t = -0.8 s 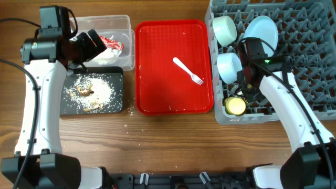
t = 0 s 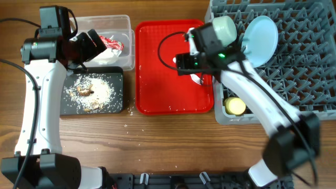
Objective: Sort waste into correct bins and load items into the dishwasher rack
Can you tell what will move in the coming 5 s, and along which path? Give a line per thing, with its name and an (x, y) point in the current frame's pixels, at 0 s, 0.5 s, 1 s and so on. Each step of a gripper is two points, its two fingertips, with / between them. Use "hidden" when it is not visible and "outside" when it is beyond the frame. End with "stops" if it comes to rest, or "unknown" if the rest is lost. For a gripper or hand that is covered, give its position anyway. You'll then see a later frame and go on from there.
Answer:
white plastic fork: (188, 71) (188, 71) (188, 71) (188, 74) hidden (260, 90) (256, 94) stops
robot's right gripper: (178, 64)/(198, 60) (185, 69)/(200, 64) (187, 74)/(192, 72) (188, 80)/(188, 80) (255, 59)/(256, 60) (263, 83)/(265, 93) (245, 55)/(269, 71) (240, 67)/(272, 66) (236, 81)/(267, 75) (228, 101)/(255, 94) (228, 101)/(254, 95)

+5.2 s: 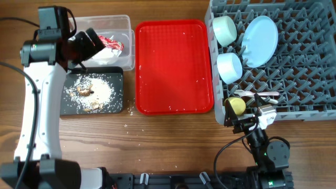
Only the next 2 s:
robot's left gripper: (77, 60)/(100, 43) (101, 69)/(129, 76) (101, 99)/(128, 106) stops

